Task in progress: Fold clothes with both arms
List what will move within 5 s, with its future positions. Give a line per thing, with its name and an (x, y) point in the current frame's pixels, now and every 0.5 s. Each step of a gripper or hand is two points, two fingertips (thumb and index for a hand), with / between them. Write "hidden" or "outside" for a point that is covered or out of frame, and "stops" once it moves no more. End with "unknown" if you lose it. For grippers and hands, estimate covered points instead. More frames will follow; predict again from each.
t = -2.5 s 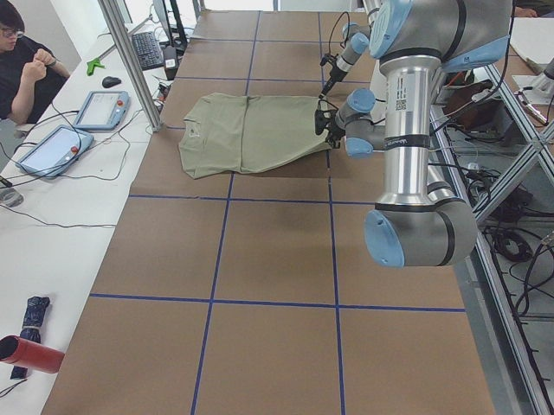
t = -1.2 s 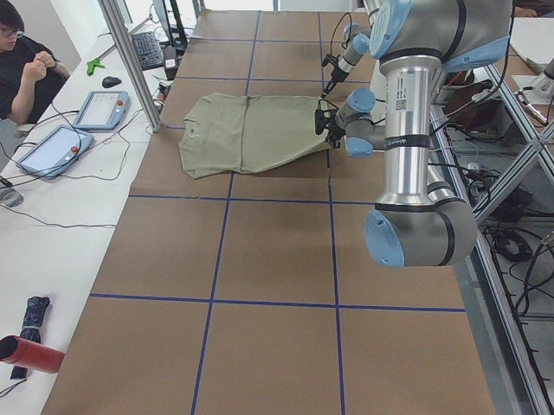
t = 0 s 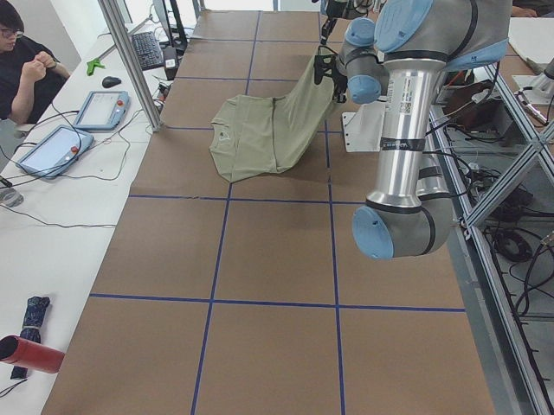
olive green shirt: (271, 129) (261, 131) (256, 133) (254, 134) (253, 135) (252, 137) stops
seated person's right hand (as seen in image): (37, 56)/(35, 61) (37, 56)/(35, 61) (39, 54)/(36, 58) (41, 51)/(38, 55) (43, 47)/(40, 52) (46, 51)/(44, 55) (46, 65)/(44, 70) (41, 74)/(39, 79) (36, 58)/(33, 62) (34, 53)/(31, 57) (34, 53)/(31, 57)
robot's left gripper: (333, 100)/(333, 99) (275, 114)/(275, 113) (237, 131)/(237, 131) (220, 153)/(220, 153) (217, 163)/(217, 163) (217, 165)/(217, 164) (224, 164)/(230, 153) (264, 172)/(270, 154) (283, 178)/(286, 161) (285, 177)/(287, 167) (285, 171)/(285, 170)
robot's right gripper: (322, 46)/(323, 46) (290, 55)/(291, 55) (254, 75)/(254, 75) (235, 85)/(236, 85) (228, 85)/(228, 85) (229, 87)/(230, 86) (230, 89)/(235, 80) (234, 85)/(238, 74) stops

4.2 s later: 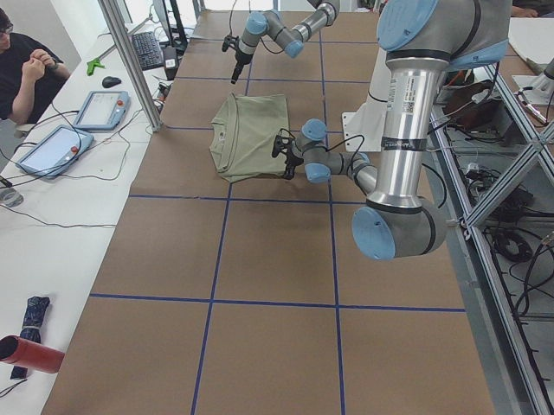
olive green shirt: (252, 137) (250, 139) (249, 140) (244, 144) (230, 157) (218, 165) (209, 170) stops
robot's left gripper: (284, 177)/(287, 164) (285, 175)/(286, 169) (283, 172)/(283, 171) (242, 187)/(242, 187) (185, 190)/(186, 190) (158, 196)/(159, 195) (162, 192)/(175, 181) (185, 180)/(197, 163) (192, 179)/(203, 162) stops
robot's right gripper: (234, 85)/(239, 74) (234, 85)/(239, 74) (234, 85)/(239, 74) (234, 85)/(239, 74) (235, 86)/(240, 75) (238, 88)/(243, 77) (236, 100)/(243, 90) (232, 124)/(239, 114) (239, 133)/(243, 126) (244, 136)/(247, 130) (245, 136)/(247, 132)

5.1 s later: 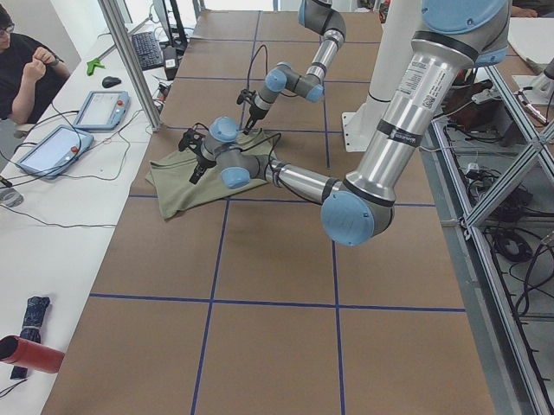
olive green shirt: (209, 170) (222, 161) (235, 151) (247, 145) (259, 138) stops
robot's right gripper: (246, 135)/(247, 133) (246, 129)/(246, 129) (271, 113)/(271, 113) (296, 106)/(297, 106) (303, 108)/(303, 107) (294, 108)/(295, 98) (288, 122)/(287, 109) (293, 123)/(290, 112) (306, 119)/(302, 110) (310, 118)/(307, 111) (308, 113)/(308, 113)

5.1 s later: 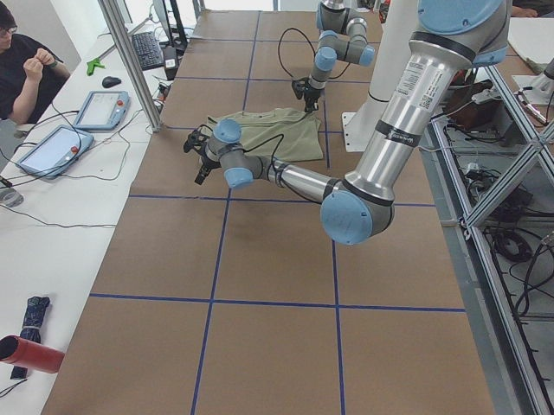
standing person's right hand (as seen in image): outside outside outside outside outside (462, 262)/(463, 271) (448, 213)/(449, 221) outside outside outside outside
robot's left gripper: (199, 182)/(210, 164) (200, 182)/(211, 165) (200, 182)/(211, 165) (200, 182)/(211, 165) (201, 182)/(211, 165) (201, 182)/(212, 165) (202, 182)/(213, 165) (202, 182)/(213, 165) (202, 178)/(213, 161) (225, 157)/(233, 138) (283, 138)/(283, 116)
robot's right gripper: (307, 112)/(307, 112) (310, 106)/(310, 106) (311, 110)/(311, 105) (304, 114)/(302, 101) (304, 121)/(302, 112) (302, 116)/(302, 116) (302, 109)/(302, 109) (306, 108)/(306, 107) (294, 107)/(294, 98) (283, 98)/(284, 91) (286, 85)/(290, 80)

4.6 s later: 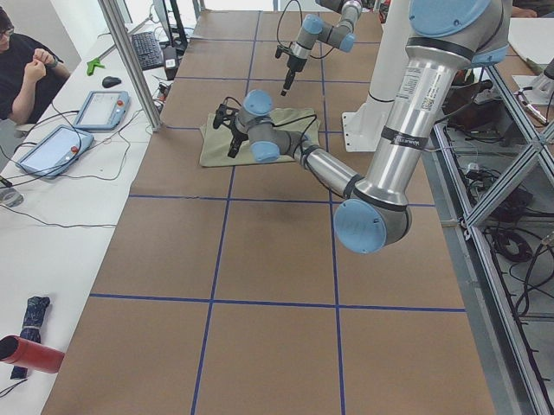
seated person's right hand (as seen in image): (36, 53)/(34, 58) (36, 45)/(33, 46) (35, 38)/(32, 34) (33, 42)/(30, 41) (31, 52)/(28, 56) stops
standing person's left hand (as seen in image): outside outside outside outside outside outside outside (67, 6)/(68, 10) (67, 15)/(69, 19) (69, 25)/(72, 31) (74, 37)/(78, 43)
robot's left gripper: (233, 153)/(240, 134) (291, 137)/(290, 116) (316, 150)/(311, 131) (317, 156)/(312, 140) (317, 157)/(312, 143) (318, 158)/(313, 144) (322, 159)/(317, 145) (322, 159)/(318, 146) (319, 153)/(319, 152) (319, 140)/(318, 139) (319, 137)/(318, 136)
robot's right gripper: (283, 96)/(285, 89) (286, 84)/(291, 80) (285, 82)/(290, 78) (284, 81)/(289, 78) (284, 82)/(289, 79) (284, 82)/(289, 79) (284, 82)/(289, 79) (284, 83)/(289, 80) (286, 87)/(292, 84) (291, 100)/(299, 96) (297, 113)/(305, 108)

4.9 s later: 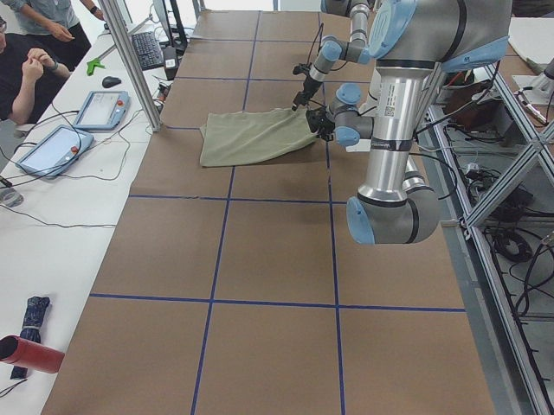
olive green shirt: (257, 137) (257, 137) (257, 137) (257, 137) (266, 134) (275, 131) (279, 131) (279, 135) (276, 138) (274, 140) (271, 140)
seated person's left hand (as seen in image): (32, 58)/(38, 60) (38, 61)/(44, 63) (44, 65)/(50, 67) (50, 68)/(56, 71) (50, 73)/(56, 75) (50, 78)/(56, 80) stops
seated person's right hand (as seen in image): (31, 53)/(28, 57) (39, 55)/(36, 56) (46, 57)/(44, 55) (53, 60)/(52, 54) (52, 65)/(50, 63) (50, 70)/(47, 73) (49, 73)/(46, 78) stops
standing person's left hand (as seen in image): (69, 33)/(74, 39) (85, 48)/(87, 54) (100, 63)/(101, 70) (115, 79)/(114, 86) (118, 76)/(119, 83) (121, 72)/(124, 78) stops
standing person's right hand (as seen in image): (101, 18)/(106, 19) (102, 27)/(108, 27) (103, 36)/(110, 35) (104, 45)/(112, 44) stops
robot's left gripper: (319, 137)/(318, 136) (318, 138)/(318, 137) (319, 139)/(318, 138) (319, 139)/(319, 138) (319, 137)/(319, 136) (325, 120)/(325, 119) (333, 103)/(333, 102) (306, 116)/(305, 115) (278, 132)/(277, 132) (258, 145)/(258, 144) (253, 153)/(253, 152)
robot's right gripper: (294, 111)/(303, 107) (302, 116)/(311, 111) (304, 118)/(312, 113) (304, 118)/(308, 116) (302, 117)/(303, 116) (306, 99)/(307, 98) (319, 80)/(319, 80) (296, 91)/(297, 91) (272, 104)/(273, 103) (258, 112)/(259, 111) (250, 116)/(251, 115)

